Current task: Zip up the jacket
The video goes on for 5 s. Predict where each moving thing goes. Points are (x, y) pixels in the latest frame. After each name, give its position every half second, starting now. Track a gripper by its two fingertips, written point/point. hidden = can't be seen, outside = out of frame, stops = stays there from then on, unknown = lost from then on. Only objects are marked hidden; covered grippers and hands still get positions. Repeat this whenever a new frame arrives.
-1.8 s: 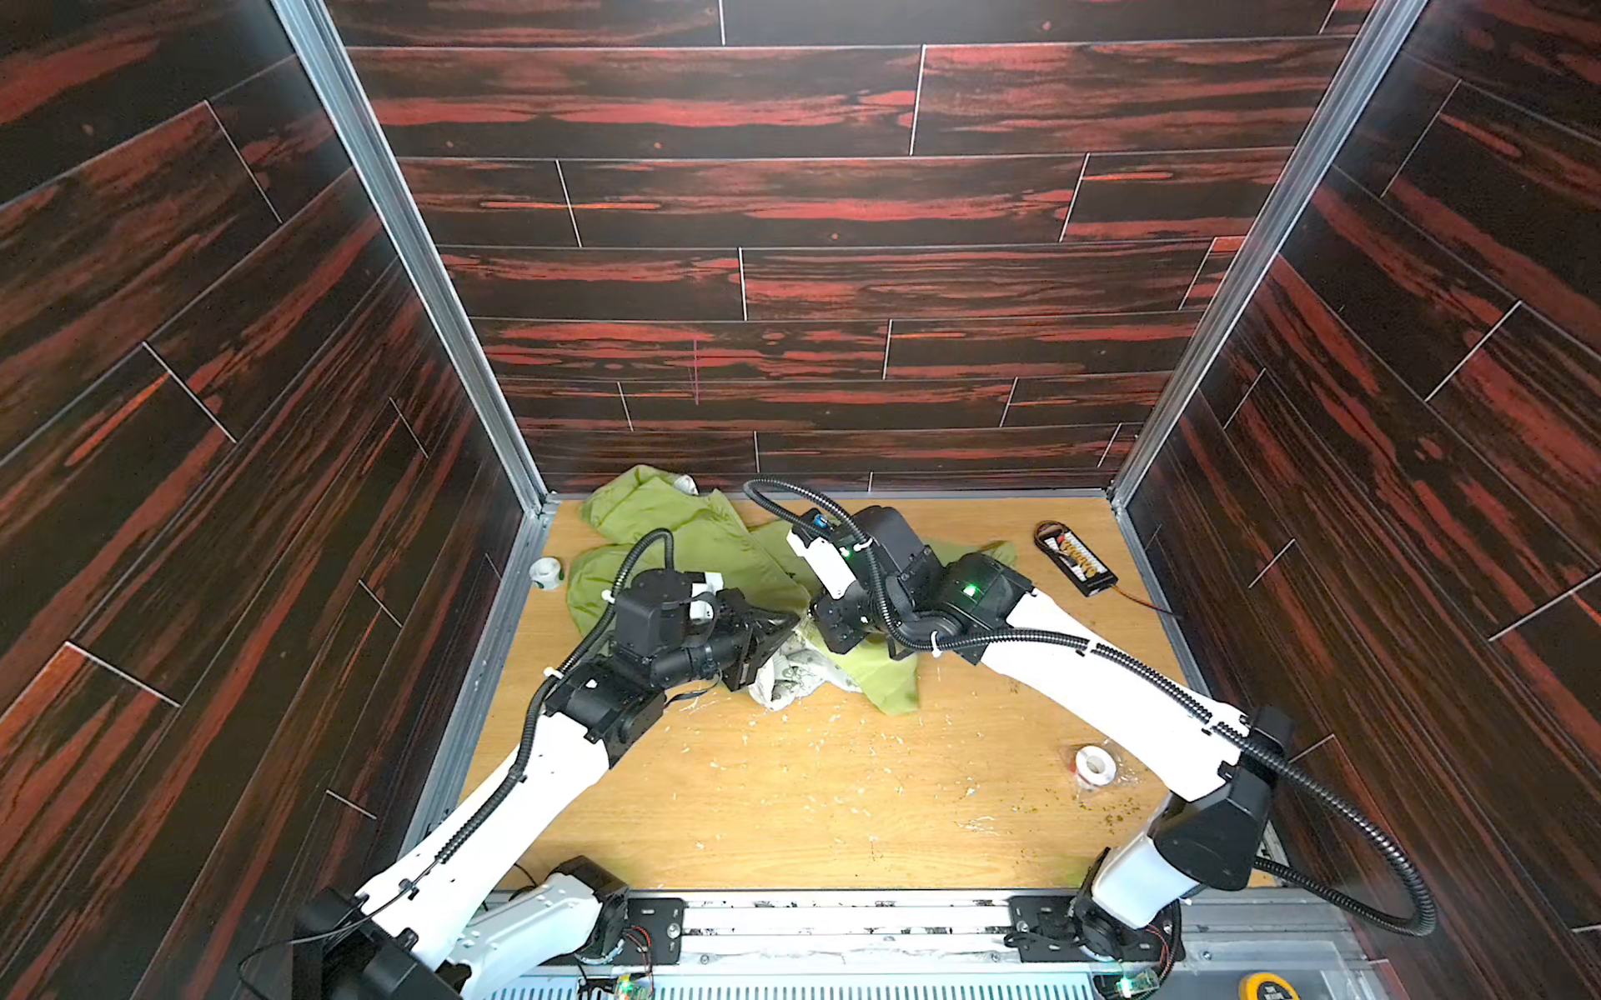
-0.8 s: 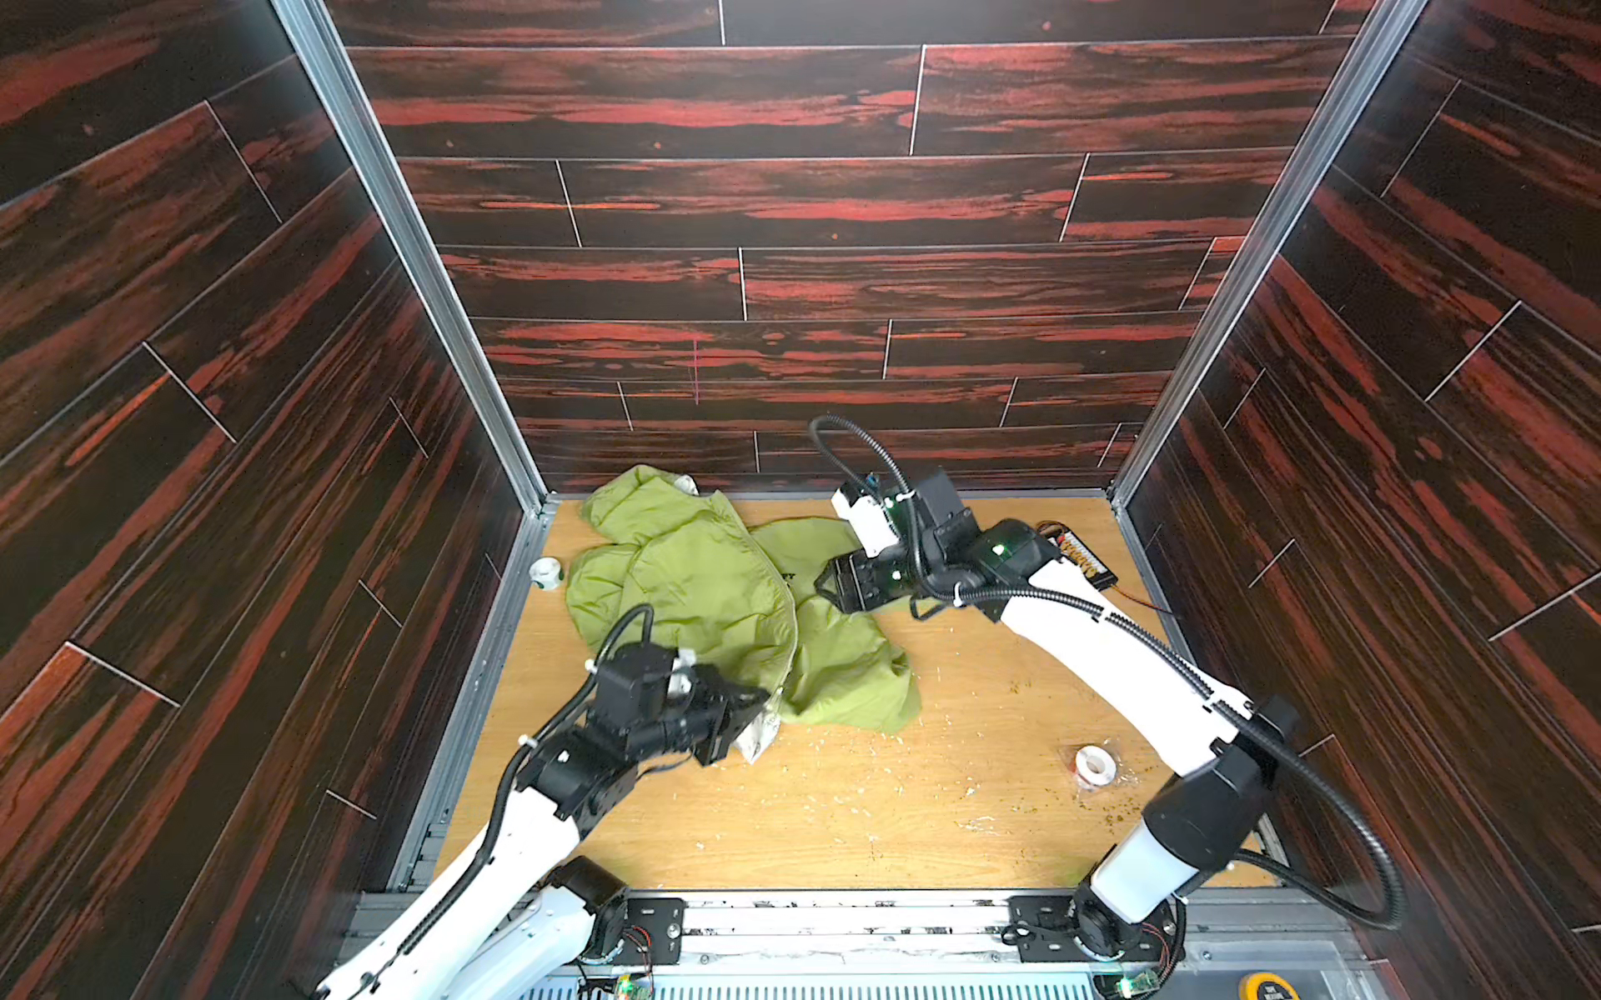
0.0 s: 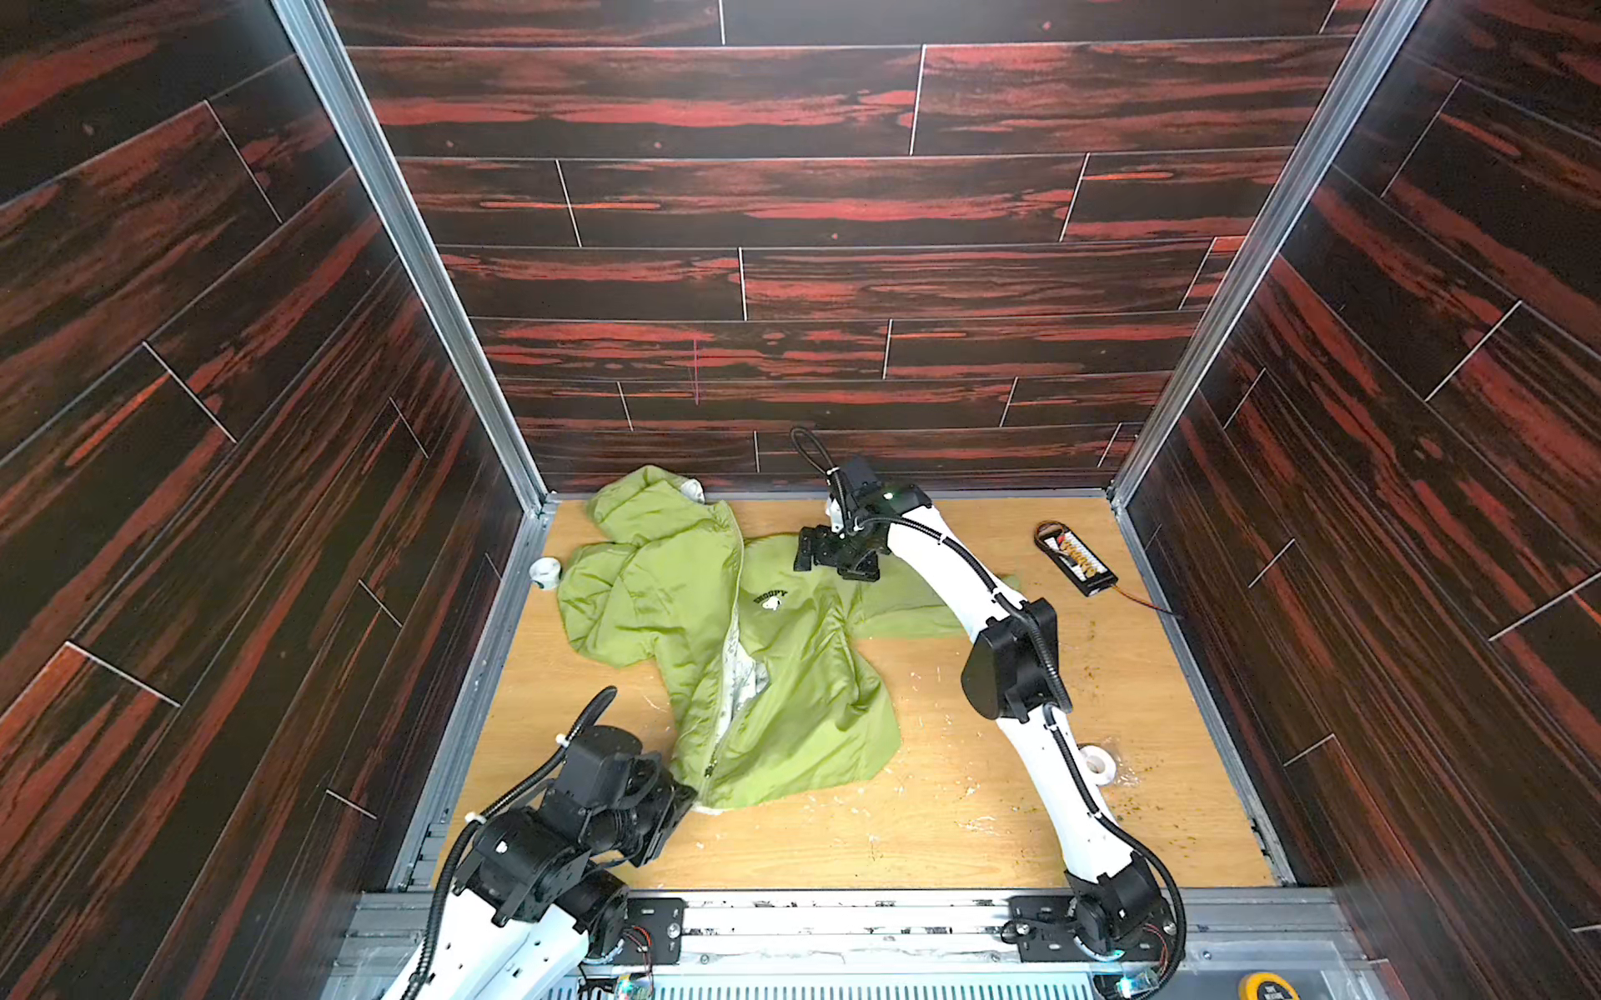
green jacket: (756, 635) (756, 640) (756, 640) (756, 640) (756, 635) (821, 614) (795, 624) (769, 637) stops
robot's left gripper: (693, 798)/(694, 796) (712, 800)/(713, 798) (728, 786)/(729, 783) (728, 781)/(729, 779) (713, 754)/(714, 751) (711, 675)/(712, 673) (675, 575)/(677, 573) (653, 585)/(655, 583) (666, 629)/(668, 627) stops
robot's right gripper: (799, 560)/(845, 567) (837, 507)/(878, 525) (833, 523)/(869, 542) (817, 546)/(836, 554) (837, 553)/(838, 553) (941, 530)/(941, 530) (868, 623)/(868, 623) (819, 578)/(844, 591) (871, 524)/(898, 549) (858, 549)/(884, 575) (842, 547)/(858, 567)

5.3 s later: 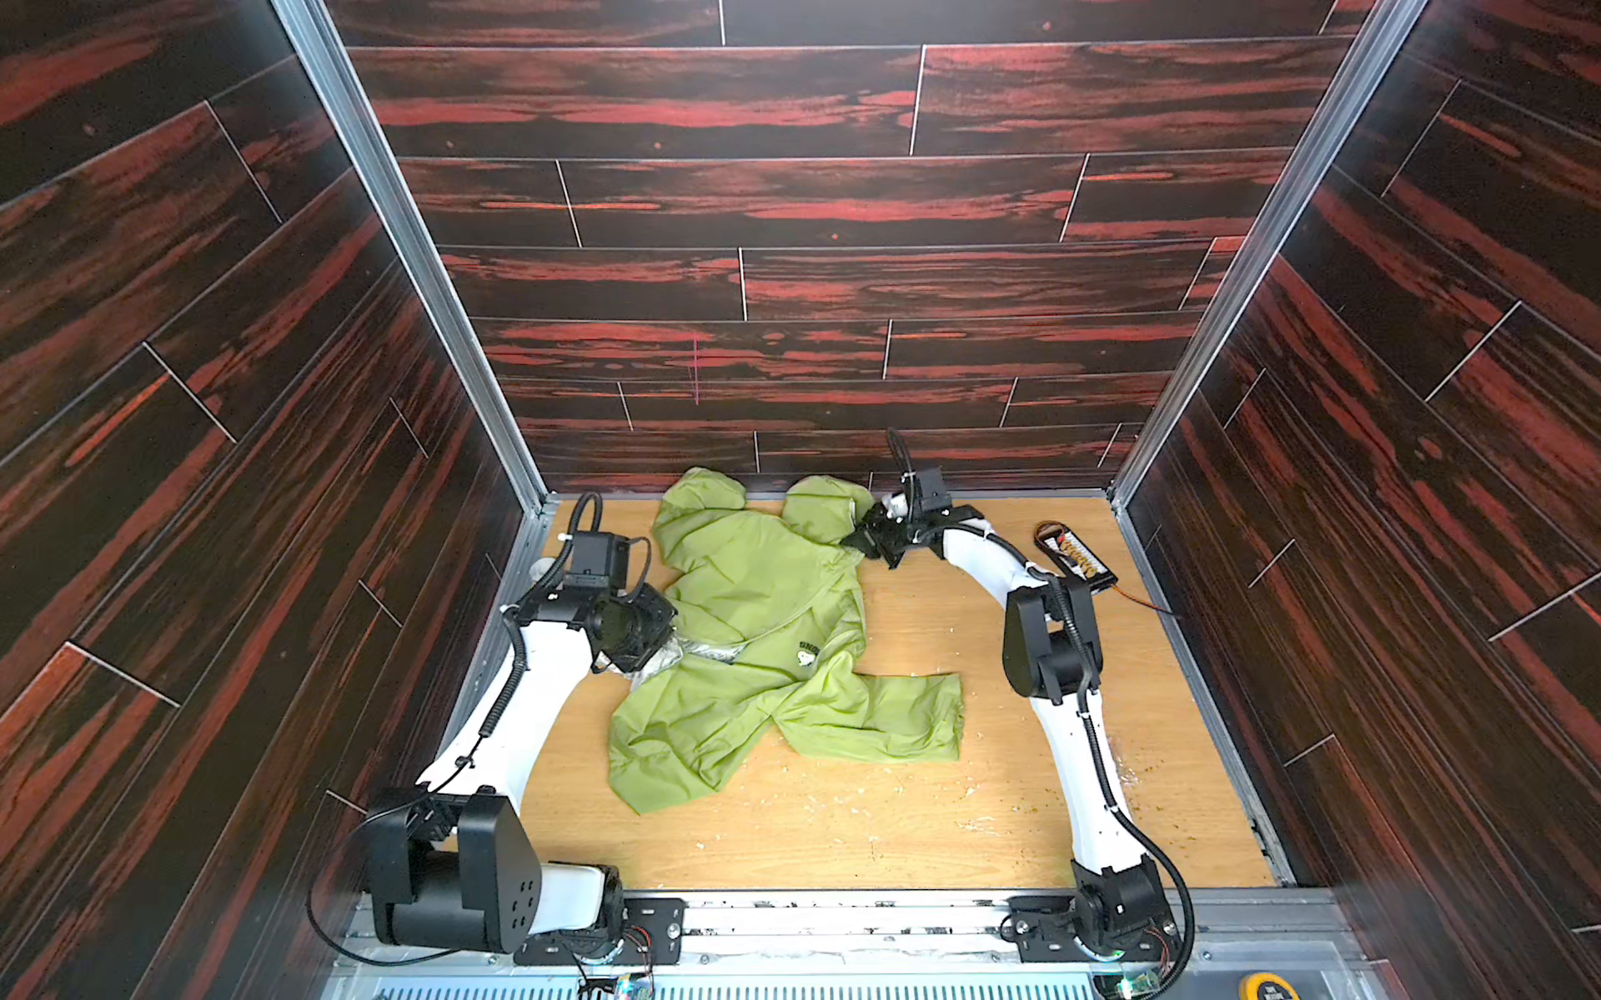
green jacket: (771, 640) (803, 563) (829, 558) (842, 611) (845, 635) stops
robot's left gripper: (670, 632)/(671, 630) (634, 527)/(636, 525) (625, 481)/(626, 479) (648, 638)/(649, 636) (652, 649)/(654, 647) (655, 631)/(656, 628) (656, 630)/(658, 627) stops
robot's right gripper: (844, 535)/(844, 535) (892, 405)/(892, 406) (940, 404)/(940, 404) (974, 589)/(985, 597) (987, 582)/(1020, 603) (992, 611)/(1019, 630) (970, 639)/(990, 657) (967, 629)/(967, 629) (980, 559)/(980, 559) (986, 569)/(993, 575) (986, 571)/(1016, 594)

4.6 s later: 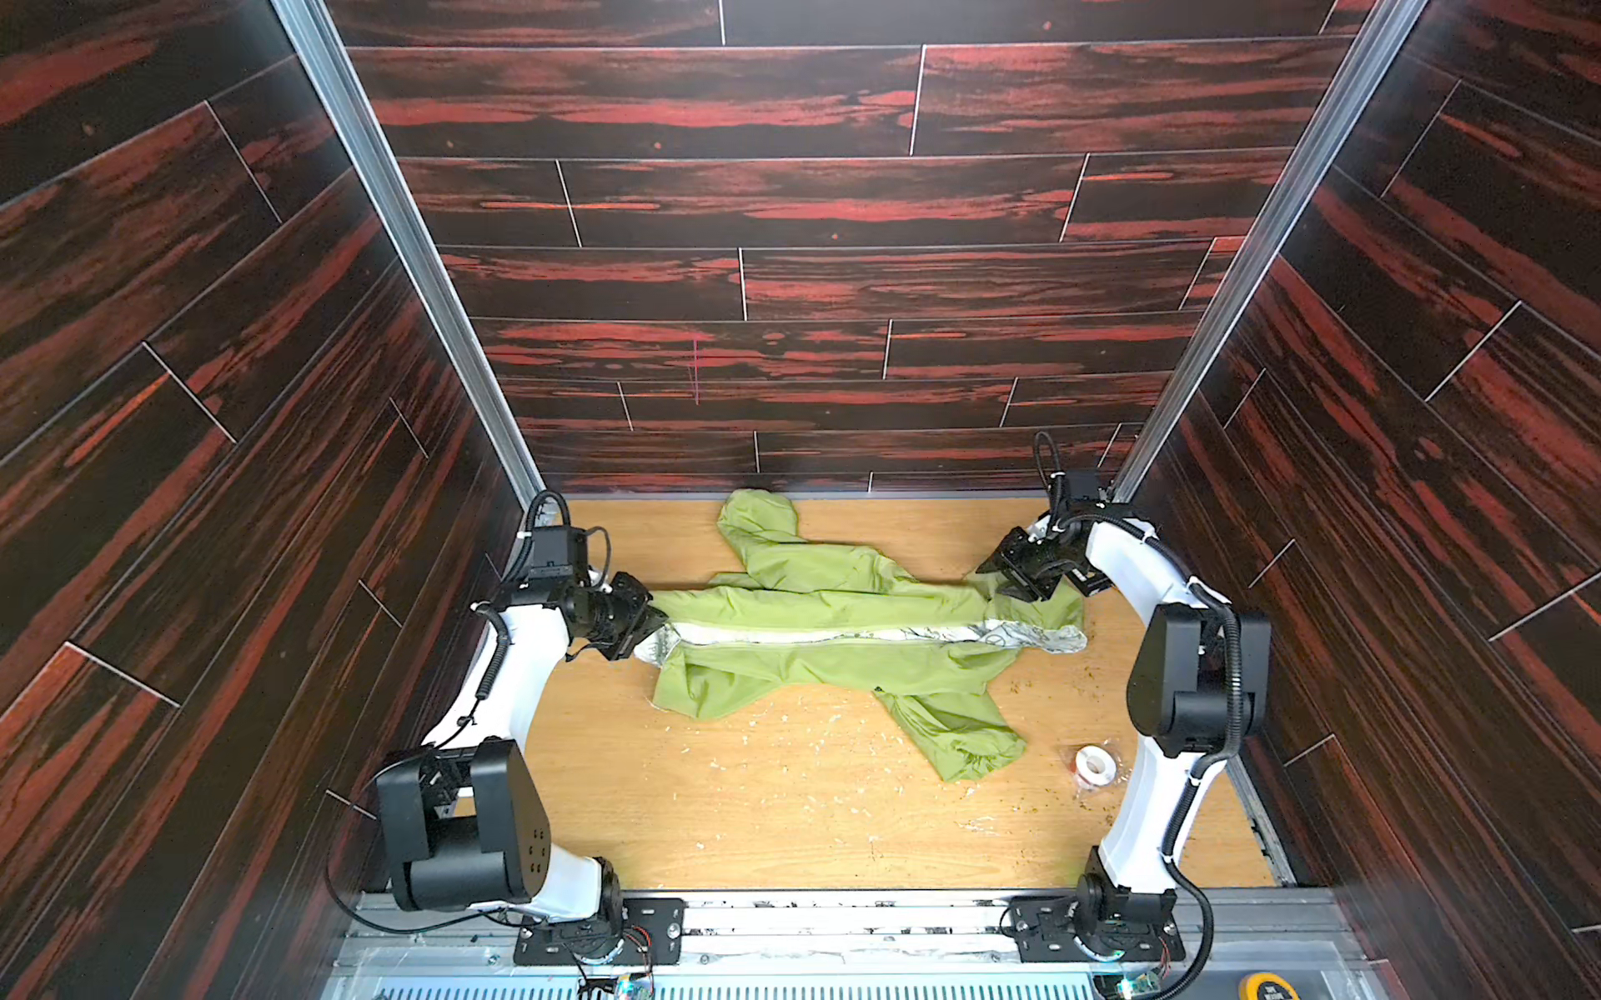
robot's left gripper: (664, 619)/(665, 617) (666, 622)/(667, 620) (660, 629)/(663, 625) (664, 675)/(675, 663) (657, 671)/(667, 658) (658, 664)/(666, 654) (657, 647)/(662, 641) (656, 660)/(664, 650) (662, 652)/(664, 650) (714, 587)/(714, 585) (759, 553)/(759, 551)
robot's right gripper: (983, 566)/(1001, 582) (968, 562)/(1000, 583) (842, 590)/(873, 604) (842, 605)/(872, 619) (843, 605)/(872, 620) (846, 608)/(873, 622) (847, 612)/(874, 626) (847, 612)/(874, 626) (851, 604)/(878, 618) (838, 547)/(860, 567) (787, 541)/(797, 566)

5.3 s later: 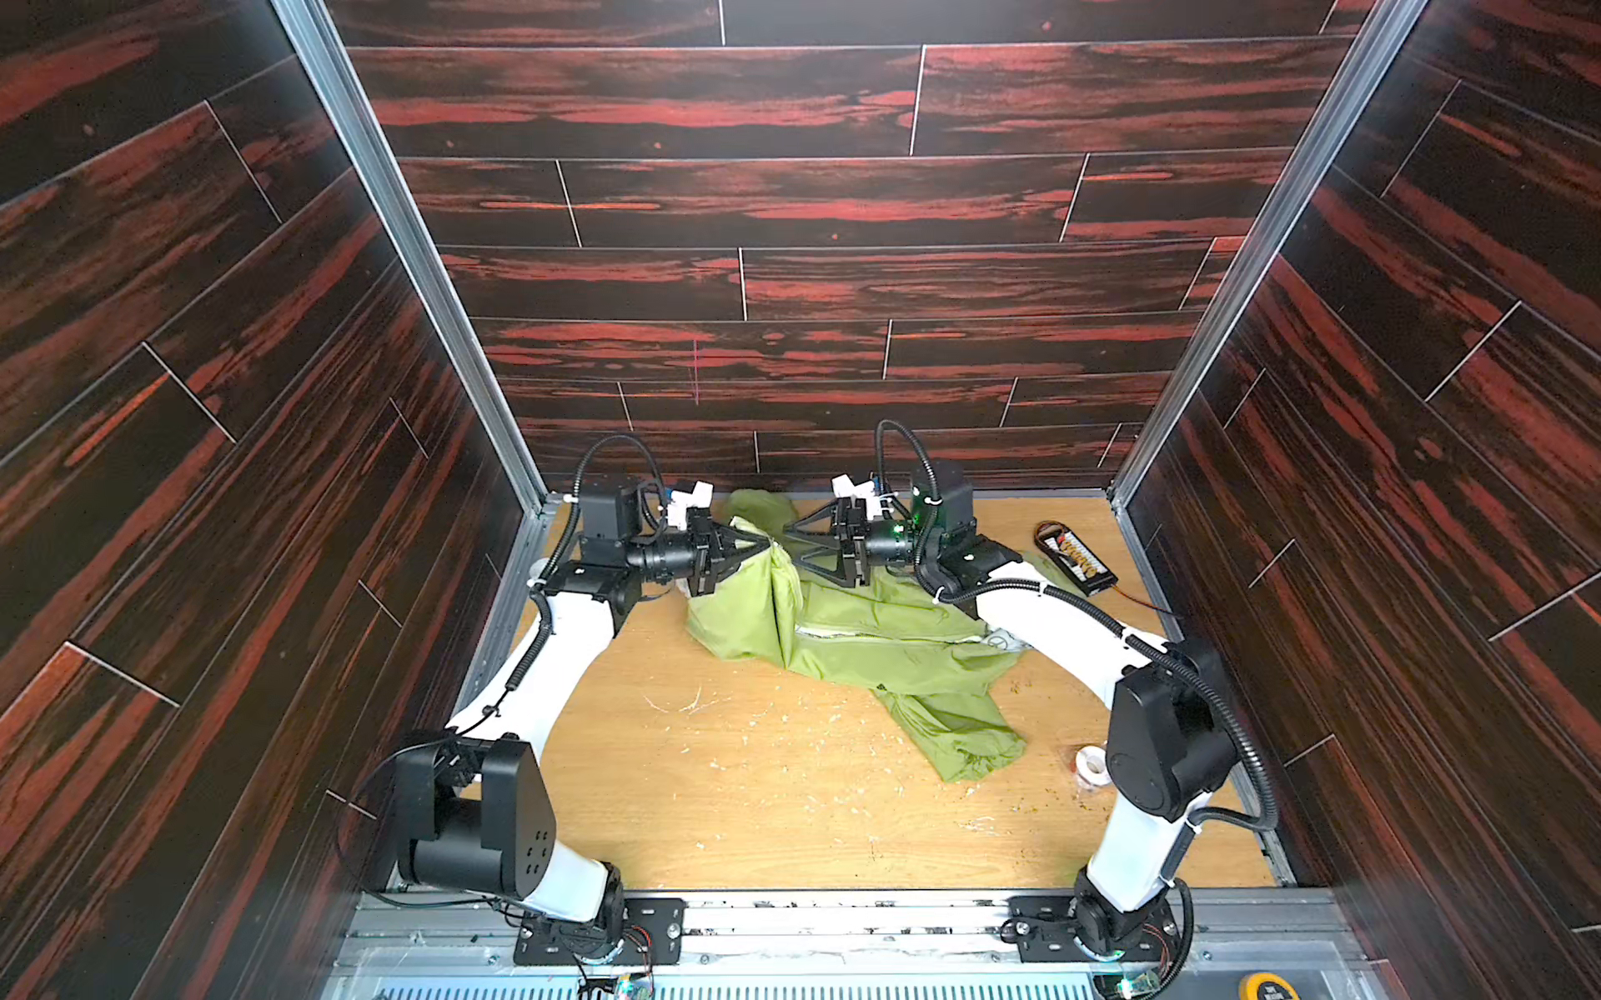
robot's left gripper: (769, 545)/(769, 543) (774, 546)/(774, 544) (774, 550)/(774, 548) (774, 554)/(774, 552) (774, 561)/(774, 559) (760, 608)/(761, 606) (726, 690)/(731, 684) (714, 706)/(731, 691) (725, 719)/(740, 707) (726, 726)/(739, 715) (733, 713)/(735, 711)
robot's right gripper: (785, 532)/(792, 557) (776, 538)/(783, 568) (777, 546)/(780, 568) (784, 548)/(786, 562) (787, 550)/(791, 576) (790, 575)/(795, 593) (792, 598)/(800, 614) stops

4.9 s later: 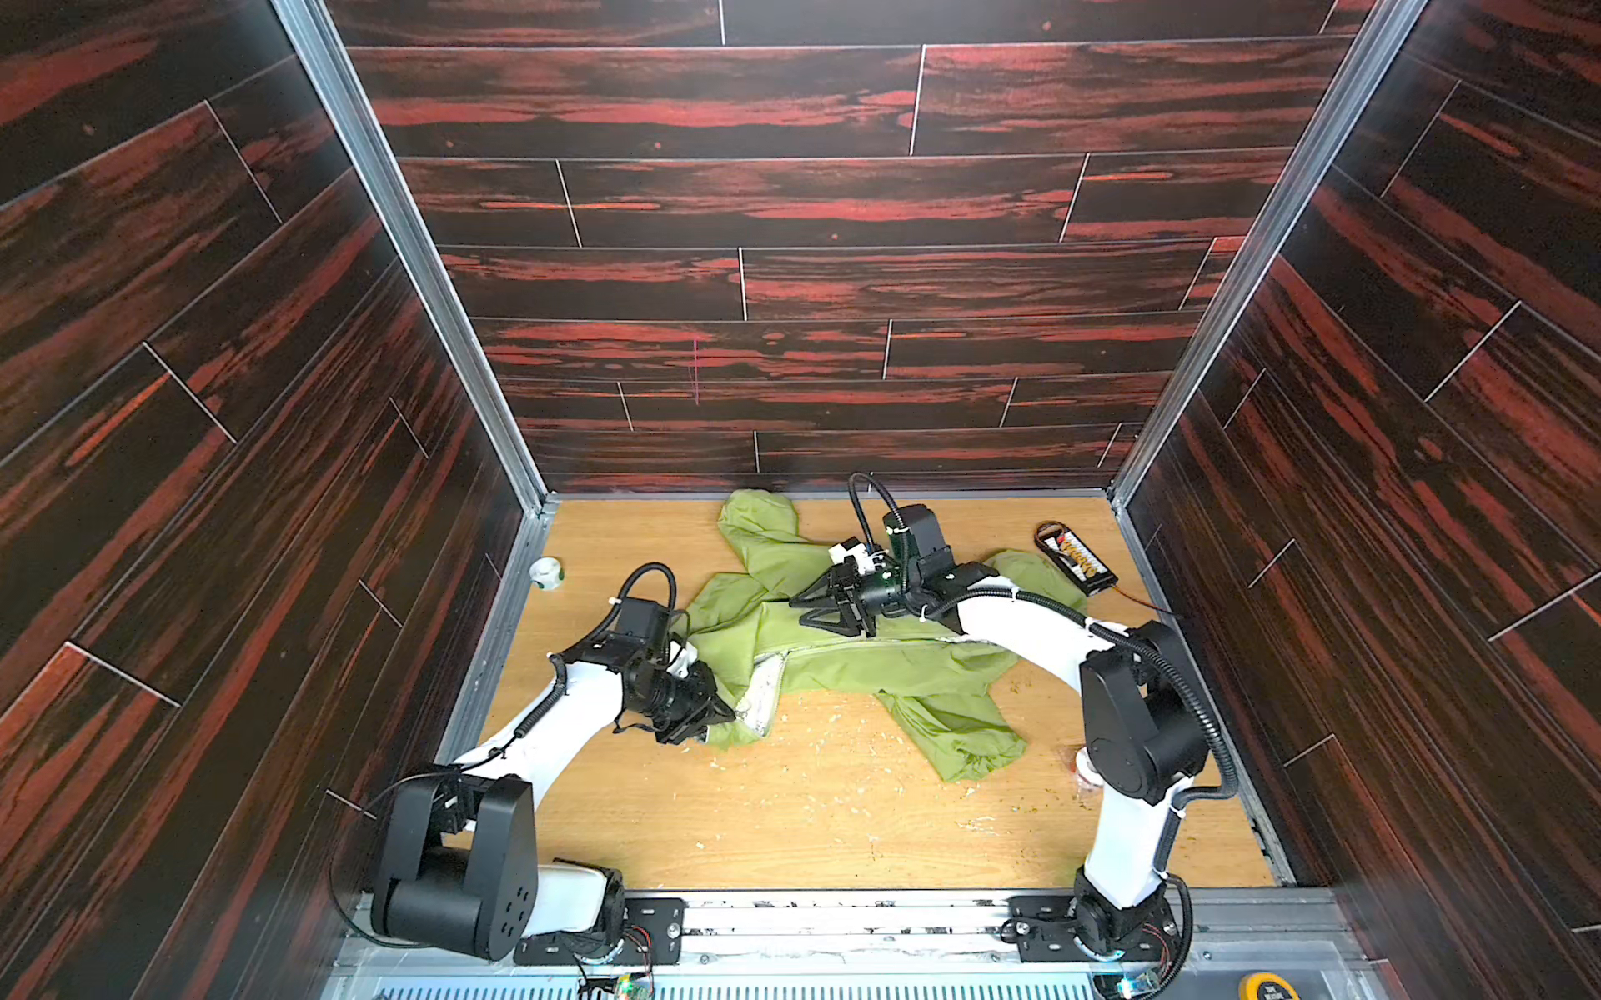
robot's left gripper: (731, 720)/(734, 717) (751, 656)/(753, 654) (770, 604)/(771, 602) stops
robot's right gripper: (790, 603)/(799, 618) (795, 605)/(802, 615) (789, 586)/(793, 597) stops

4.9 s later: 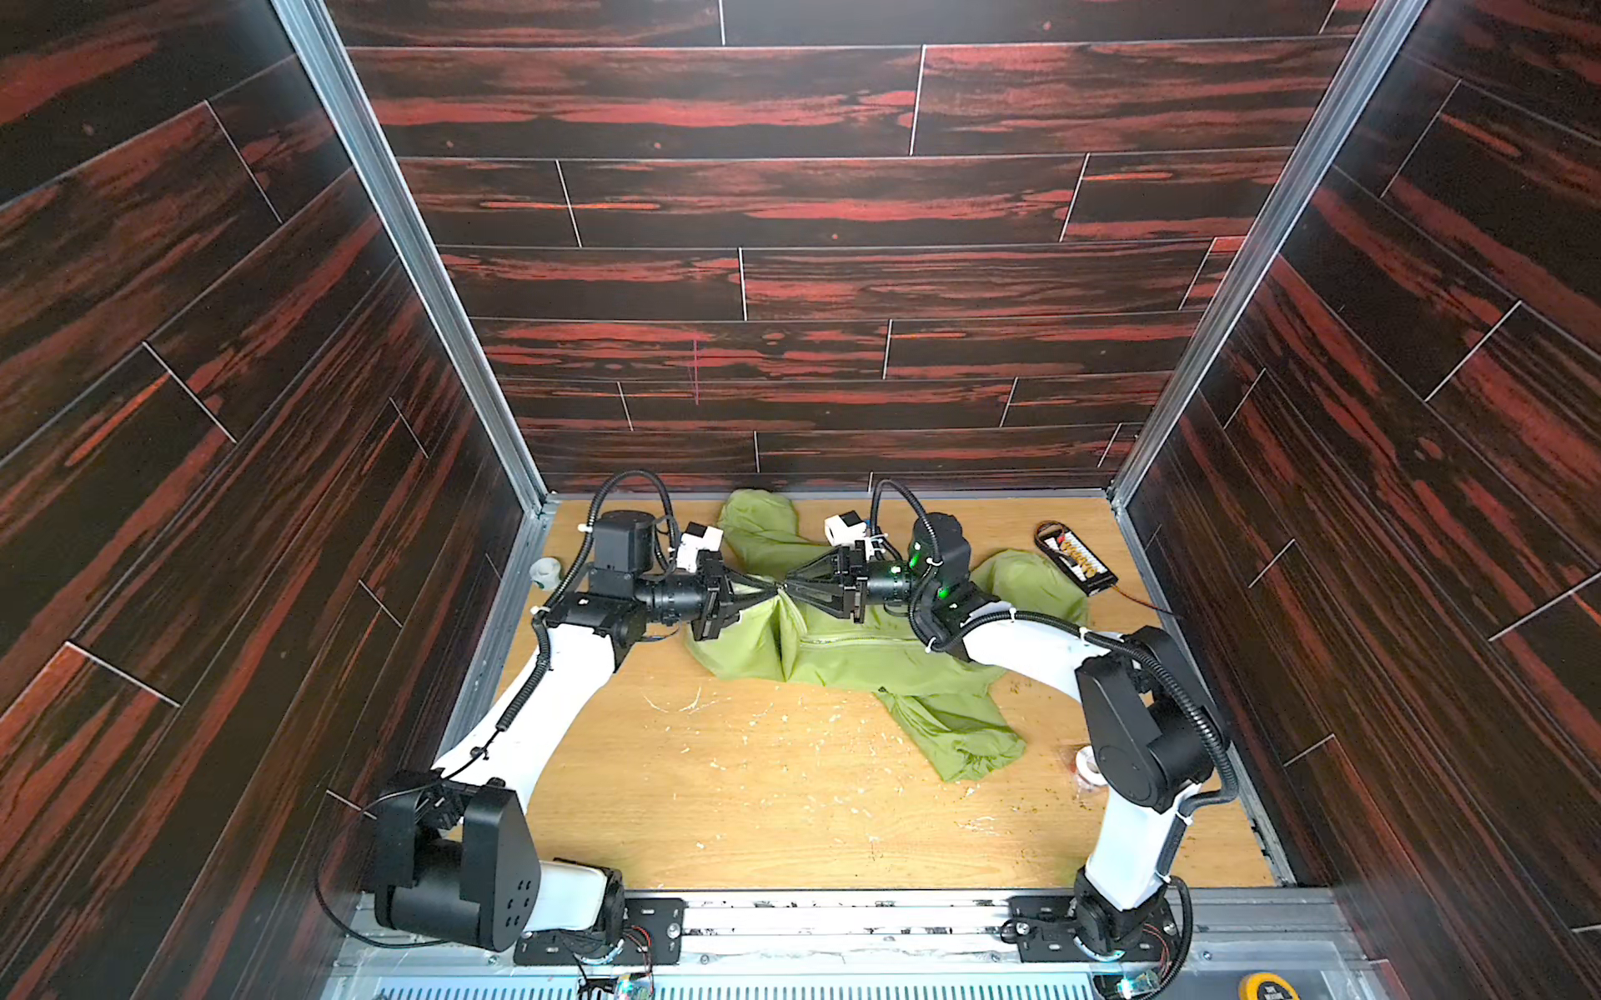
robot's left gripper: (776, 594)/(777, 592) (776, 594)/(777, 592) (776, 593)/(777, 591) (777, 593)/(777, 591) (776, 593)/(777, 590) (772, 598)/(776, 589) (768, 606)/(769, 604) (748, 603)/(749, 601) (738, 600)/(740, 598) (728, 603)/(729, 601) (720, 606)/(721, 604)
robot's right gripper: (787, 577)/(787, 589) (784, 573)/(785, 587) (780, 571)/(780, 585) (781, 573)/(780, 580) (781, 580)/(781, 580) (782, 591)/(782, 591) (796, 588)/(796, 588) (810, 578)/(810, 578) (818, 577)/(818, 577) (828, 583)/(828, 583) (830, 584)/(830, 584)

